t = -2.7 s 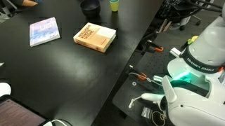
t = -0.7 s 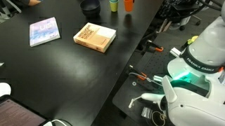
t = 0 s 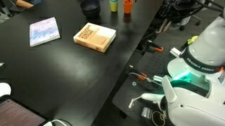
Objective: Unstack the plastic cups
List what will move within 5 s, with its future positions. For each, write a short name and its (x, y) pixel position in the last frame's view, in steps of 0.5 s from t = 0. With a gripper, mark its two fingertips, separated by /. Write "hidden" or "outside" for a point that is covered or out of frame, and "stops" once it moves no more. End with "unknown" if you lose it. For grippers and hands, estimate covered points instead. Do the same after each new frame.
blue plastic cup: (114, 2) (114, 2) (114, 2) (114, 2) (114, 2) (112, 1) (112, 0) (114, 1) hidden hidden (108, 2)

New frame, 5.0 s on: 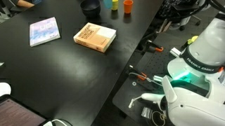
blue plastic cup: (108, 2) (110, 7) (112, 12) (113, 12) (113, 12) (112, 12) (112, 11) stops
yellow plastic cup: hidden hidden (112, 9) (112, 9) (112, 9) (112, 9) (112, 9) (110, 4) (111, 0) (118, 2) (122, 7)
black robot gripper: outside outside (116, 8)/(117, 8) (113, 6)/(120, 8) (112, 6)/(121, 7) (114, 7)/(118, 7) (115, 6)/(116, 7) outside outside (124, 0)/(126, 1) (127, 4)/(128, 5)

